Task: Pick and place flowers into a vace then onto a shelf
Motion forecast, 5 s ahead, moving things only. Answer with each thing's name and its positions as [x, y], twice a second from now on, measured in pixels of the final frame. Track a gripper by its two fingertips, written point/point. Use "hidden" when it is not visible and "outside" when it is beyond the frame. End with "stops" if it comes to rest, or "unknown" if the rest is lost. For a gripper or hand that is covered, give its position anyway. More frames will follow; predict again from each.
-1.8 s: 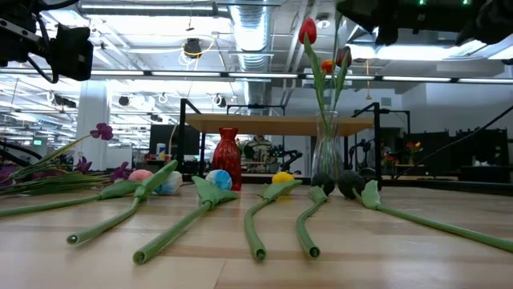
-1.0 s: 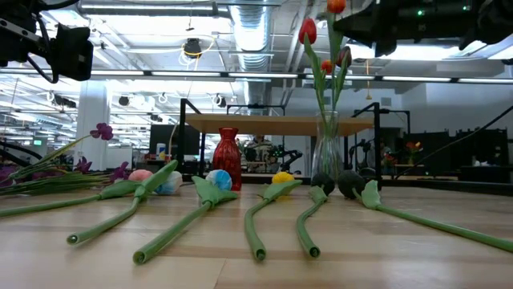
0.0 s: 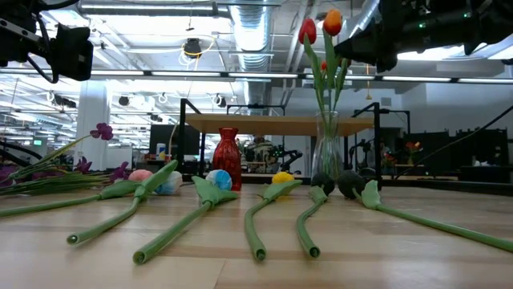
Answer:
black tulip: [414, 217] [414, 217] [414, 217] [414, 217] [414, 217] [414, 217] [415, 217] [415, 217] [414, 217] [412, 213] [408, 207]
robot's right gripper: [335, 50]/[335, 53] [336, 44]/[337, 51] [350, 40]/[350, 49] [361, 51]/[359, 62] [363, 89]/[364, 105] [365, 156]/[374, 168] [356, 166]/[364, 180] [358, 193]/[369, 205] [357, 194]/[366, 203] [351, 190]/[360, 199] [339, 199]/[348, 206]

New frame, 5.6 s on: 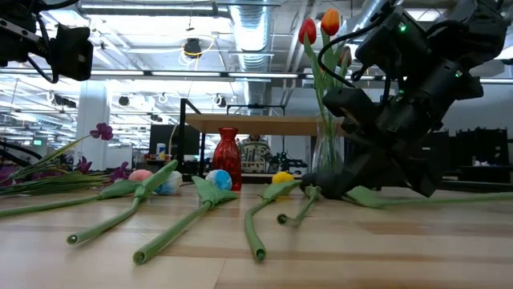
black tulip: [404, 200] [402, 200] [407, 182] [412, 127] [417, 72] [414, 48] hidden hidden hidden [346, 39] [345, 45]
robot's right gripper: [346, 206]/[347, 207] [350, 208]/[350, 208] [343, 164]/[343, 165] [330, 105]/[330, 106] outside outside outside outside outside outside outside

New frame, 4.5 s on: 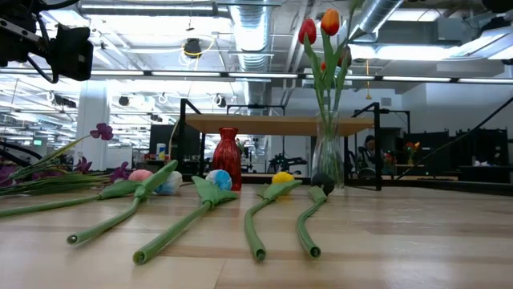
black tulip: [346, 39] [345, 45] [344, 51] [343, 58] [342, 65] [341, 72] [340, 79] [340, 79] [340, 81] [339, 84] [339, 86]
robot's right gripper: outside outside outside outside outside [346, 8]/[347, 8] [346, 17]/[346, 17] [346, 17]/[346, 17] [346, 21]/[346, 21] [346, 25]/[346, 25] [345, 25]/[347, 26]

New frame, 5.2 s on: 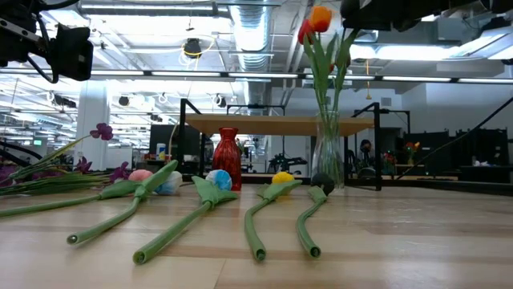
robot's right gripper: [345, 25]/[347, 26] [345, 27]/[347, 27] [346, 33]/[347, 33] [346, 33]/[350, 34] [354, 30]/[356, 31] [355, 42]/[358, 42] [357, 42]/[360, 42] [368, 34]/[370, 34] [376, 30]/[377, 31] [391, 20]/[390, 30] [378, 74]/[386, 83]

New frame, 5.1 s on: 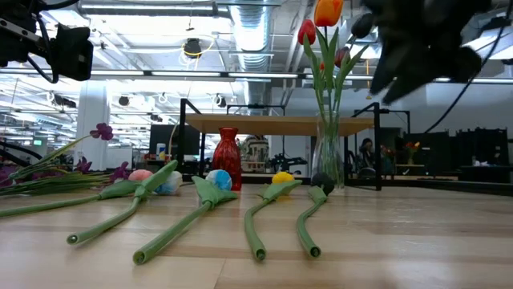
black tulip: [310, 211] [310, 211] [310, 211] [310, 211] [310, 211] [310, 211] [310, 211] [310, 210] [311, 210] [331, 210] [417, 199]
robot's right gripper: [373, 94]/[384, 102] [332, 145]/[345, 152] [318, 180]/[332, 186] [315, 182]/[329, 187] [310, 178]/[324, 184] [311, 179]/[325, 185] [313, 194]/[328, 200] [313, 202]/[328, 207] [314, 202]/[329, 207] [323, 205]/[328, 206] [360, 191]/[361, 191]

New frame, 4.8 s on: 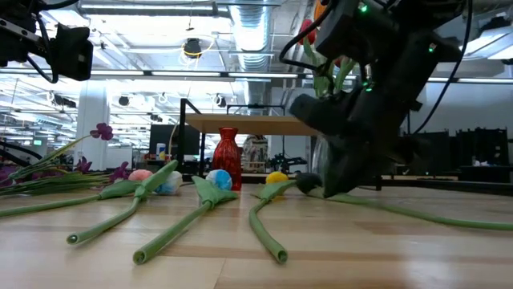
black tulip: [385, 206] [465, 188] [481, 189] [397, 176] [325, 110] [319, 32] [343, 23] [368, 14] [369, 6] [362, 2] [350, 10]
robot's right gripper: [336, 198]/[337, 199] [419, 191]/[420, 191] [434, 189]/[434, 189] [353, 168]/[353, 168] [264, 72]/[264, 72] outside outside outside outside outside outside

